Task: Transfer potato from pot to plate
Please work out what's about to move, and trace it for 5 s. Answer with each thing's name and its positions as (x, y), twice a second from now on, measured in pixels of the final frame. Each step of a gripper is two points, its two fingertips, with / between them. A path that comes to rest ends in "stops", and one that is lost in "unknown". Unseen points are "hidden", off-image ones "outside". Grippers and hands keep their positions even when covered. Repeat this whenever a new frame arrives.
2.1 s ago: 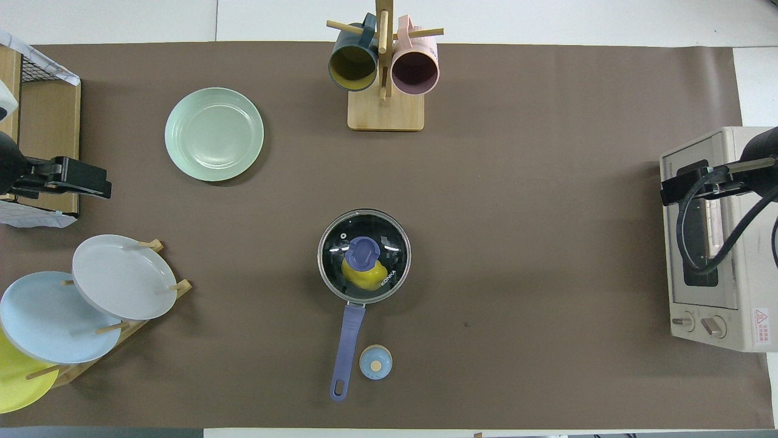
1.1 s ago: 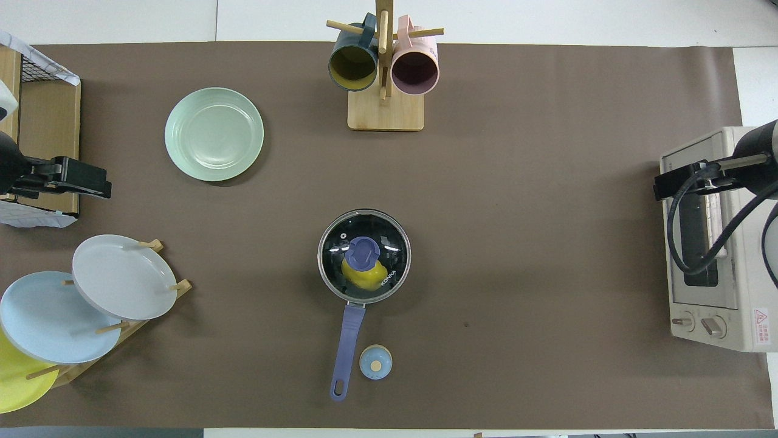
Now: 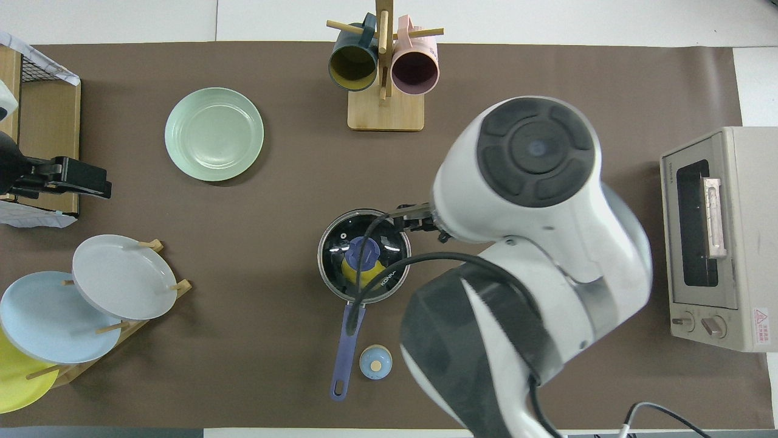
glass lid with blue knob: (363, 255) (363, 255) (363, 255) (363, 255) (363, 255) (363, 255) (363, 255) (363, 255) (363, 252) hidden (481, 192)
robot's left gripper: (103, 189)/(35, 189) (103, 189)/(35, 189) (103, 189)/(35, 189) (103, 189)/(35, 189) (103, 189)/(34, 190) (103, 189)/(34, 190) (103, 189)/(34, 190) (104, 189)/(36, 190) (108, 190)/(39, 190) (131, 191)/(63, 194) (263, 204)/(204, 216)
robot's right gripper: (480, 213)/(420, 220) (392, 238)/(337, 244) (382, 240)/(333, 248) (383, 241)/(335, 250) (382, 242)/(340, 249) (379, 242)/(344, 248) (378, 242)/(346, 248) (378, 242)/(346, 247) (378, 239)/(344, 245) (415, 208)/(382, 217) (499, 164)/(467, 177)

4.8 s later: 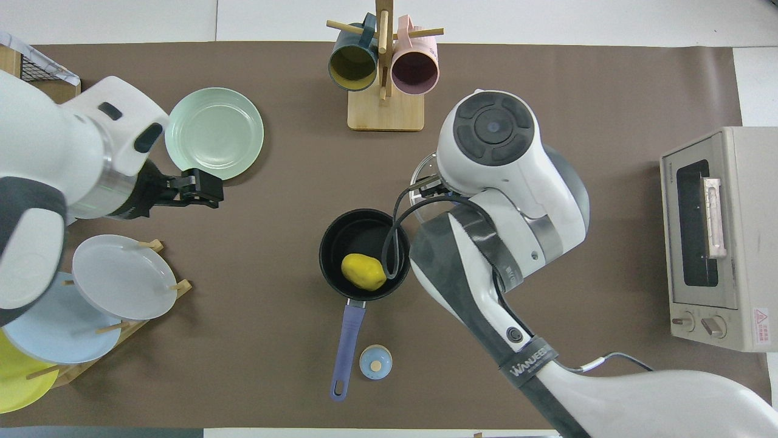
glass lid with blue knob: (458, 192) (529, 190) (584, 190) (589, 197) (590, 205) (592, 209) stops
yellow potato: (363, 271) (363, 271) (363, 271) (363, 271) (363, 271) (364, 272) (367, 273) (370, 274) (369, 274) (359, 267) (326, 242)
robot's left gripper: (212, 199)/(148, 208) (342, 211)/(294, 227) (364, 214)/(321, 233) (377, 233)/(336, 253) (379, 244)/(340, 265) (385, 248)/(348, 272) (385, 251)/(348, 274) (381, 254)/(353, 271) (379, 255)/(355, 270) (369, 247)/(342, 260) (306, 199)/(274, 213)
robot's right gripper: (469, 176)/(436, 188) (554, 161)/(524, 175) (600, 168)/(572, 183) (605, 178)/(579, 193) (607, 189)/(581, 204) (608, 192)/(582, 207) (617, 188)/(579, 210) (629, 176)/(588, 198) (656, 171)/(606, 193) (705, 192)/(641, 207) (714, 208)/(648, 223)

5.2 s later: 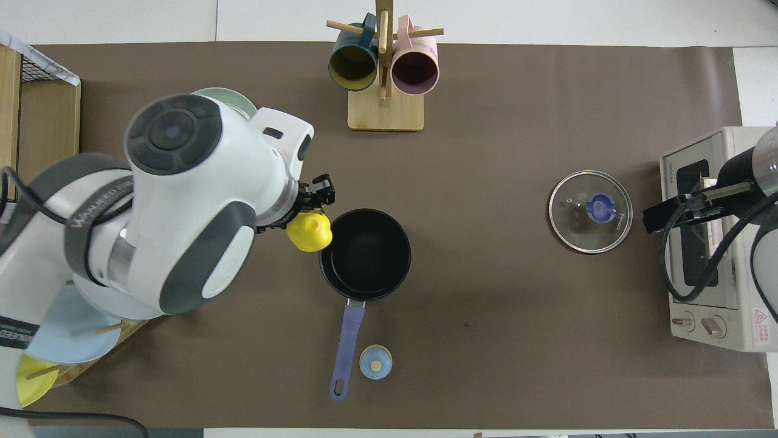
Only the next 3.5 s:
yellow potato: (309, 230) (217, 157) (208, 136) (215, 129) (243, 122) stops
robot's left gripper: (253, 165)/(220, 177) (216, 131)/(187, 135) (217, 120)/(190, 119) (221, 116)/(186, 113) (183, 109)/(133, 105) (99, 135)/(31, 133) (99, 193)/(30, 191) (97, 197)/(28, 196)
robot's right gripper: (716, 209)/(650, 223) (717, 211)/(649, 221) (722, 210)/(653, 220) (734, 209)/(665, 216) (732, 207)/(663, 215) (732, 211)/(663, 218) (724, 198)/(657, 205) (722, 201)/(656, 209)

